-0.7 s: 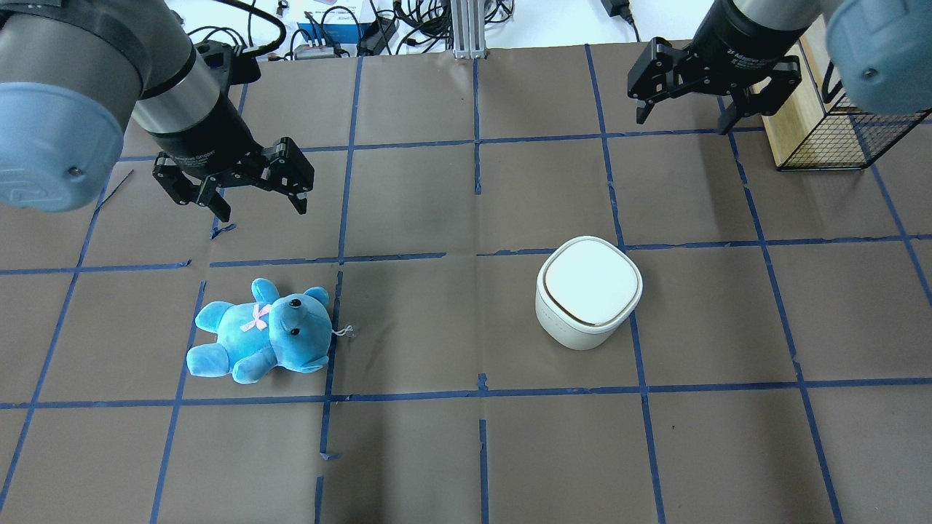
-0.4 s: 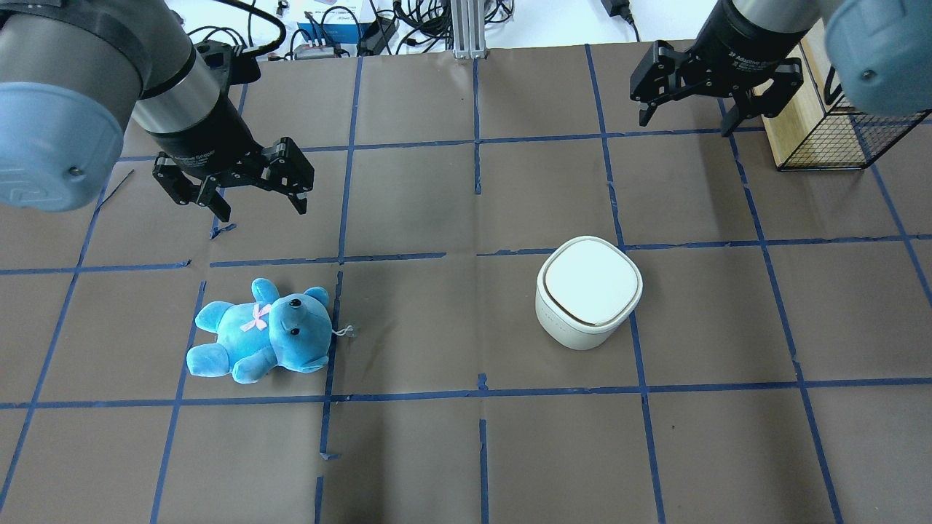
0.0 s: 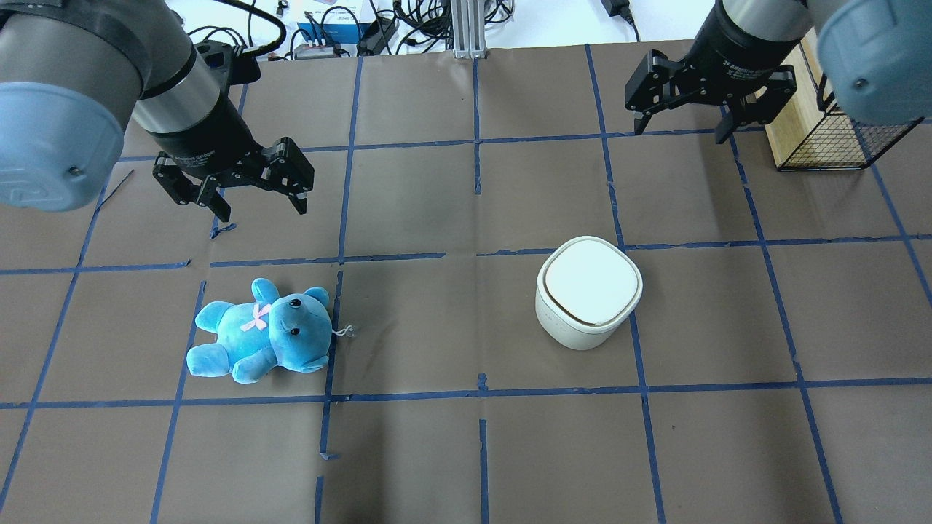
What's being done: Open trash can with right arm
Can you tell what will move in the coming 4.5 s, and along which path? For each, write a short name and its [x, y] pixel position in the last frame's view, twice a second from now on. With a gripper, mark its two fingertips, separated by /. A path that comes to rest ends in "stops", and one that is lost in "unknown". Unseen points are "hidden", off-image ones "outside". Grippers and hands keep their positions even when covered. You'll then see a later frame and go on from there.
robot's right gripper: [638, 131]/[713, 139] [588, 186]/[653, 188] [589, 223]/[595, 223] [588, 260]/[588, 260] [570, 267]/[570, 267] [566, 263]/[566, 263] [565, 265]/[565, 265] [569, 235]/[570, 235] [576, 181]/[625, 182] [606, 161]/[683, 158]

